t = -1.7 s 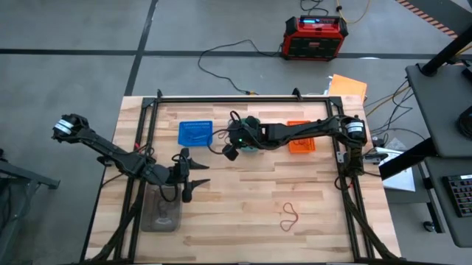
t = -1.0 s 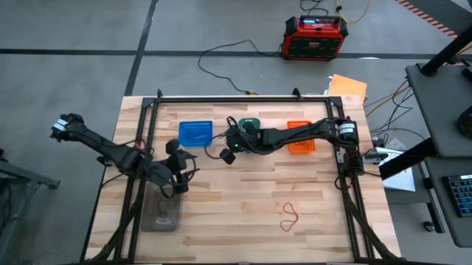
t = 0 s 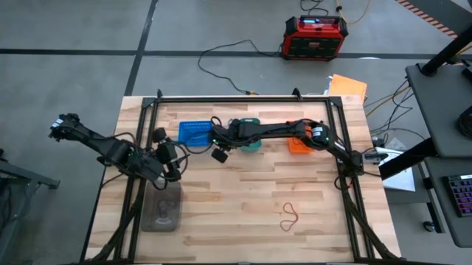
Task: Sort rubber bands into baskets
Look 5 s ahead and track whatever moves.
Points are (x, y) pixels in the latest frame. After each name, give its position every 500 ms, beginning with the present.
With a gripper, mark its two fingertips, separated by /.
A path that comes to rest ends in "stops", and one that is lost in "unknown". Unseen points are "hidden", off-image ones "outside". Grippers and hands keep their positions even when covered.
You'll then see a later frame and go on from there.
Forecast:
robot's left gripper: (186, 143)/(190, 153) (178, 137)/(182, 147) (178, 138)/(181, 148) (178, 138)/(182, 148) (183, 148)/(185, 159) (200, 158)/(202, 168) (218, 151)/(219, 161) (227, 146)/(228, 155) (229, 139)/(231, 147) (228, 139)/(230, 145) (228, 143)/(228, 144)
robot's right gripper: (223, 143)/(224, 142) (225, 141)/(225, 140) (226, 145)/(226, 144) (222, 158)/(223, 157) (221, 170)/(221, 170) (230, 157)/(230, 156) (243, 146)/(244, 145) stops

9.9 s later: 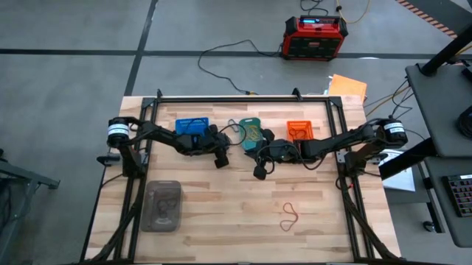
brown rubber band: hidden hidden hidden (222, 156) (208, 180) hidden hidden hidden hidden hidden hidden
robot's left gripper: (227, 143)/(228, 147) (228, 147)/(228, 147) (231, 152)/(231, 152) (229, 158)/(229, 158) (211, 178)/(211, 178) (173, 193)/(173, 193) (181, 194)/(181, 194) (191, 204)/(191, 204) (201, 203)/(201, 207) (199, 196)/(197, 207) (201, 196)/(200, 206)
robot's right gripper: (245, 153)/(245, 152) (245, 153)/(245, 152) (245, 153)/(245, 152) (245, 153)/(245, 152) (245, 153)/(245, 153) (245, 153)/(245, 153) (245, 153)/(245, 153) (244, 153)/(244, 152) (244, 156)/(244, 155) (244, 156)/(244, 155) (248, 163)/(248, 162)

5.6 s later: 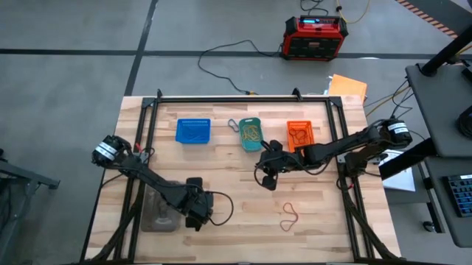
robot's left gripper: (201, 198)/(201, 208) (202, 202)/(202, 206) (208, 204)/(208, 204) (190, 202)/(190, 202) (162, 205)/(162, 205) (161, 204)/(162, 205) (182, 196)/(183, 205) (193, 197)/(194, 204) (203, 216)/(203, 218) (213, 202)/(213, 204) (202, 191)/(201, 193)
robot's right gripper: (255, 166)/(255, 166) (256, 167)/(256, 166) (256, 167)/(256, 166) (256, 168)/(256, 167) (255, 167)/(255, 166) (254, 167)/(254, 166) (248, 159)/(248, 158) (238, 137)/(238, 137) (232, 121)/(233, 120) (235, 114)/(235, 113) (230, 109)/(231, 108)

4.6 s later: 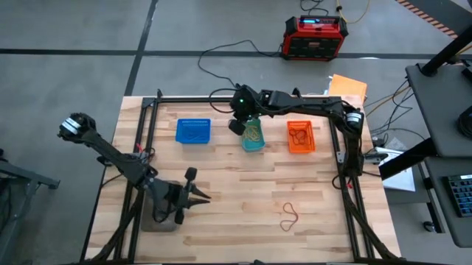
robot's left gripper: (211, 200)/(211, 202) (201, 190)/(201, 192) (204, 181)/(204, 183) (198, 164)/(197, 166) (190, 159)/(190, 161) (188, 155)/(188, 157) stops
robot's right gripper: (234, 115)/(234, 114) (229, 108)/(230, 107) (228, 115)/(229, 114) (226, 123)/(227, 123) (224, 119)/(224, 118) (227, 125)/(228, 124) (226, 123)/(227, 122) stops

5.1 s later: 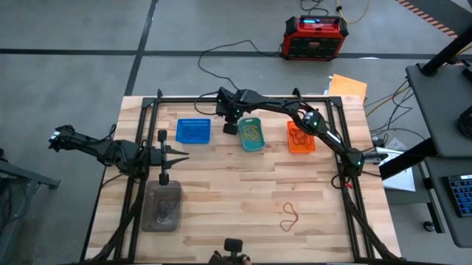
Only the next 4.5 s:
blue rubber band: hidden hidden hidden (224, 135) hidden hidden hidden hidden (206, 173) (204, 177)
robot's left gripper: (189, 155)/(189, 157) (189, 155)/(189, 157) (190, 155)/(190, 157) (190, 156)/(190, 158) (190, 156)/(190, 158) (190, 156)/(190, 158) (190, 156)/(190, 158) (190, 156)/(190, 158) (195, 166)/(193, 175) (199, 173)/(197, 183)
robot's right gripper: (227, 120)/(227, 120) (229, 122)/(229, 121) (228, 126)/(228, 126) (222, 136)/(222, 136) (221, 139)/(220, 137) (222, 141)/(222, 135) (221, 140)/(221, 140) (218, 158)/(218, 158) (206, 174)/(206, 174) (203, 180)/(203, 180)

